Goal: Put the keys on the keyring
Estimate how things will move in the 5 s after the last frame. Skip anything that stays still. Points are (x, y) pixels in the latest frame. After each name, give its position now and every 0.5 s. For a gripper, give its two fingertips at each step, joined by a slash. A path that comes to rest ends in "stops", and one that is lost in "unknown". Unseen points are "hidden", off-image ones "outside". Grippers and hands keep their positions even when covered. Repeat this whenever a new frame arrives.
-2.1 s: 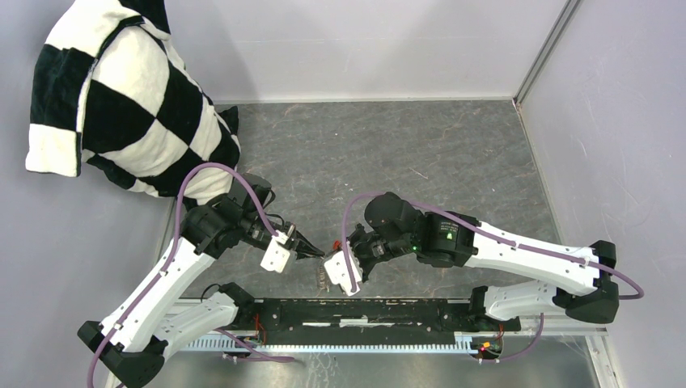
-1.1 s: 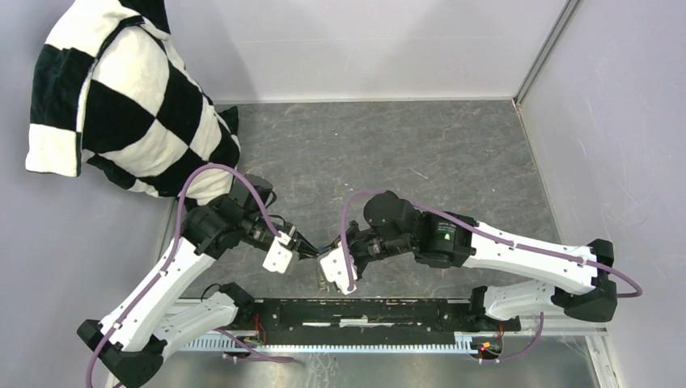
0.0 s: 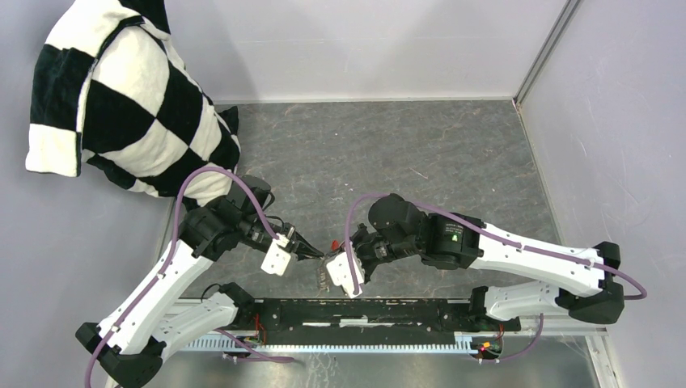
key with blue tag: hidden hidden (330, 251) hidden (384, 247) (382, 249) hidden hidden hidden hidden hidden
robot's left gripper: (323, 257)/(323, 257) (323, 257)/(323, 257) (323, 258)/(323, 258) (322, 258)/(322, 258) (321, 260)/(321, 260) (322, 256)/(322, 256) (323, 251)/(323, 251) (324, 250)/(324, 250) (325, 248)/(325, 248) (322, 243)/(320, 254) (319, 242)/(319, 248)
robot's right gripper: (329, 256)/(329, 256) (328, 258)/(328, 258) (324, 258)/(324, 258) (323, 253)/(323, 253) (371, 232)/(371, 232) (372, 238)/(377, 227) (340, 242)/(340, 223) (326, 254)/(326, 240) (322, 246)/(322, 246) stops

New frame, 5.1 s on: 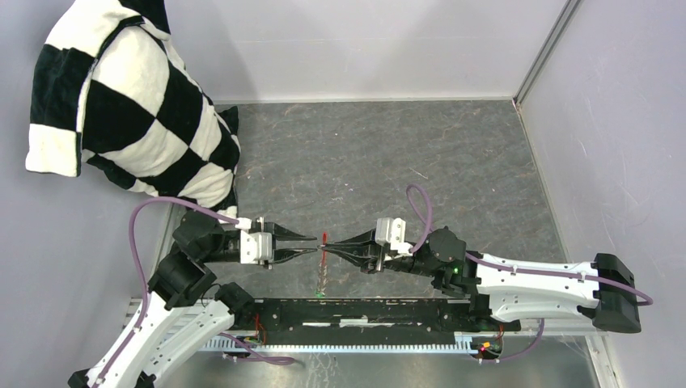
robot's left gripper: (318, 240)/(318, 247) (322, 248)/(322, 252) (322, 250)/(322, 250) (322, 248)/(322, 248) (322, 250)/(322, 250) stops
robot's right gripper: (322, 245)/(322, 245) (321, 247)/(321, 247) (321, 249)/(321, 245) (348, 248)/(360, 215) (374, 249)/(389, 236) (368, 250)/(374, 241) (368, 251)/(372, 244) (371, 247)/(373, 244) (372, 247)/(372, 247) (369, 241)/(369, 241) (370, 249)/(380, 237)

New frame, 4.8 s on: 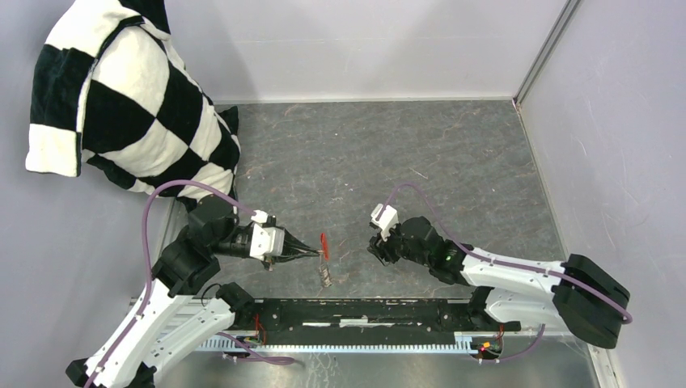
metal keyring holder with red handle: (324, 259) (323, 261) (323, 263) (323, 265) (323, 264) (326, 261) (339, 254) stops
key with blue tag: hidden hidden hidden hidden hidden (355, 239) (347, 228) (340, 235) (333, 241) stops
robot's left gripper: (320, 252)/(320, 252) (321, 254)/(321, 254) (319, 256)/(319, 256) (318, 256)/(318, 256) (318, 256)/(318, 256) (321, 254)/(321, 254) (334, 246)/(334, 246) (336, 244)/(336, 244) (333, 250)/(333, 250) stops
robot's right gripper: (368, 248)/(377, 235) (371, 249)/(378, 241) (369, 244)/(373, 240) (371, 244)/(374, 241) (371, 240)/(371, 240) (357, 241)/(357, 241) (355, 231)/(355, 231) (355, 232)/(355, 232) (343, 244)/(343, 244) stops

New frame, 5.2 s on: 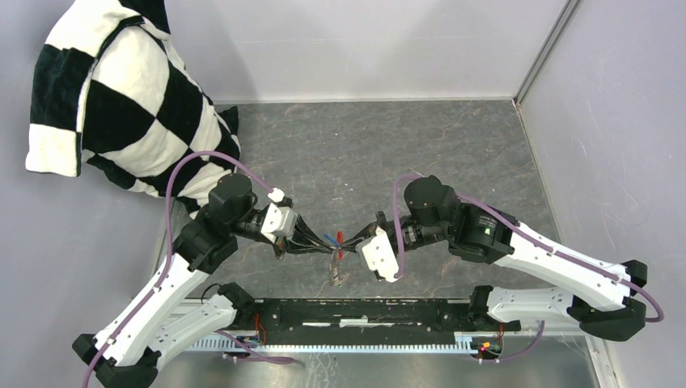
metal keyring holder with red handle: (337, 258) (335, 261) (334, 263) (334, 263) (334, 264) (333, 265) (331, 266) (329, 268) (327, 269) (323, 269) (322, 274)
robot's right gripper: (340, 247)/(340, 247) (339, 249)/(339, 249) (337, 251)/(337, 251) (337, 252)/(337, 252) (335, 253)/(335, 253) (333, 254)/(333, 254) (331, 254)/(331, 254) (327, 258)/(327, 258) (325, 261)/(325, 261) (320, 259)/(320, 259) (311, 254)/(311, 254)

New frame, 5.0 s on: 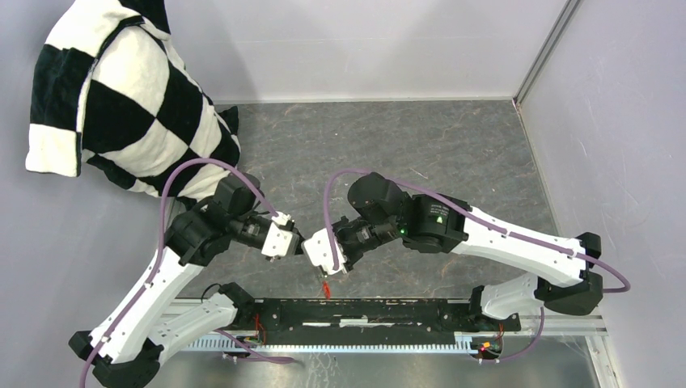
metal keyring holder with red handle: (322, 274) (324, 271) (321, 268) (326, 257) (328, 264) (330, 268) (333, 259) (326, 252) (324, 249) (323, 246) (329, 244)
key with blue tag: hidden hidden hidden hidden hidden (329, 255) (330, 249) hidden hidden (325, 234) (326, 228)
robot's left gripper: (321, 255)/(321, 255) (320, 258)/(320, 258) (319, 257)/(319, 257) (312, 246)/(311, 255) (316, 245)/(315, 255) (314, 254)/(312, 265) (317, 239)/(316, 251) (314, 227)/(316, 239) (317, 228)/(318, 237) (318, 228)/(318, 228) (316, 222)/(316, 222)
robot's right gripper: (311, 254)/(311, 254) (318, 245)/(318, 245) (317, 245)/(317, 245) (321, 243)/(321, 243) (321, 249)/(321, 249) (322, 250)/(322, 250) (320, 238)/(320, 238) (317, 228)/(317, 228) (316, 227)/(316, 227) (316, 226)/(316, 226) (317, 222)/(317, 222)

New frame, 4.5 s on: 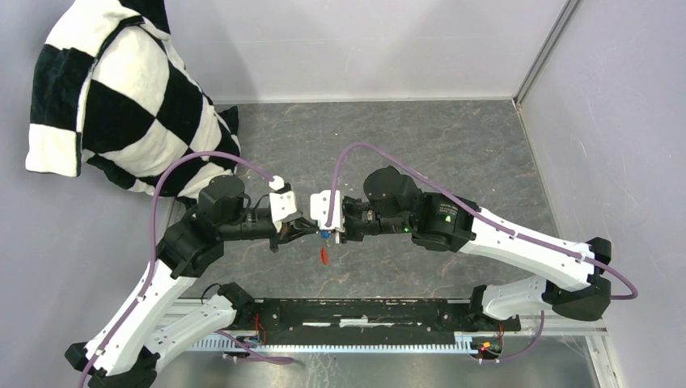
key with blue tag: (325, 234) (326, 227) (326, 227) (326, 238) (325, 243) (324, 245) (320, 244) (325, 251) (329, 247) (326, 251) (325, 252)
robot's left gripper: (318, 228)/(318, 228) (316, 222)/(316, 222) (313, 220)/(313, 220) (314, 228)/(314, 228) (316, 234)/(316, 234) (315, 233)/(315, 233) (314, 234)/(314, 234) (315, 236)/(315, 237) (321, 236)/(321, 243) (318, 228)/(319, 242) (318, 236)/(318, 236)
robot's right gripper: (316, 225)/(316, 225) (318, 221)/(318, 221) (324, 218)/(324, 218) (326, 230)/(333, 211) (331, 232)/(333, 203) (321, 239)/(320, 223) (316, 235)/(315, 230) (318, 234)/(318, 234) stops

